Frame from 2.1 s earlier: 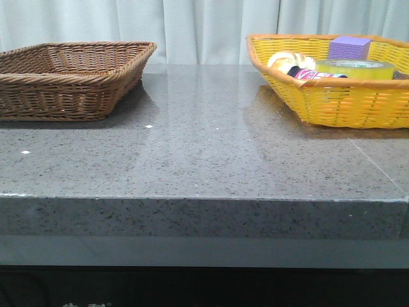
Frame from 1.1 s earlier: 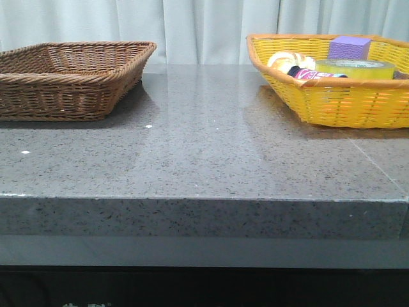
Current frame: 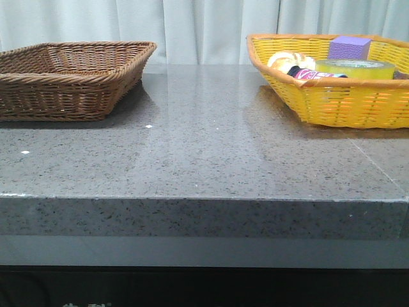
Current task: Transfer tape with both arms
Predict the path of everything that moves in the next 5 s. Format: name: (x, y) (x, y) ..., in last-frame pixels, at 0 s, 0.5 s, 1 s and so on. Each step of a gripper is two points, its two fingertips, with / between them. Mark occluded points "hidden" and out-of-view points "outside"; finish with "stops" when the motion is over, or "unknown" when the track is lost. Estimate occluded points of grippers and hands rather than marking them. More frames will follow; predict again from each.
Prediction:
yellow tape roll: (355, 81) (355, 81) (355, 81) (355, 81) (355, 81) (355, 81) (352, 42) (309, 1) (221, 36) (189, 98) (192, 112)
robot's right gripper: outside outside outside outside (386, 44)/outside (364, 69)/(390, 73) (370, 58)/(384, 60) outside outside (208, 92)/(220, 88) (189, 18)/(215, 18)

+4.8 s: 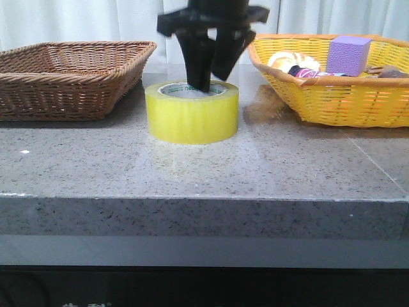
yellow tape roll: (192, 112) (192, 112) (192, 112) (192, 112) (192, 112) (192, 112) (191, 111) (178, 95) (131, 35) (98, 13) (86, 40)
robot's left gripper: outside outside outside outside (163, 8)/(170, 22) (193, 82)/(200, 97) (197, 122)/(203, 136) (200, 109)/(205, 114) (180, 4)/(190, 7) (87, 6)/(98, 8) (85, 59)/(96, 62)
robot's right gripper: (199, 81)/(221, 76) outside outside outside stops

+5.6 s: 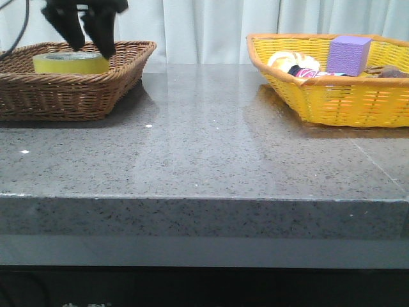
robot's left gripper: (79, 50)/(101, 55) outside outside outside outside outside outside stops

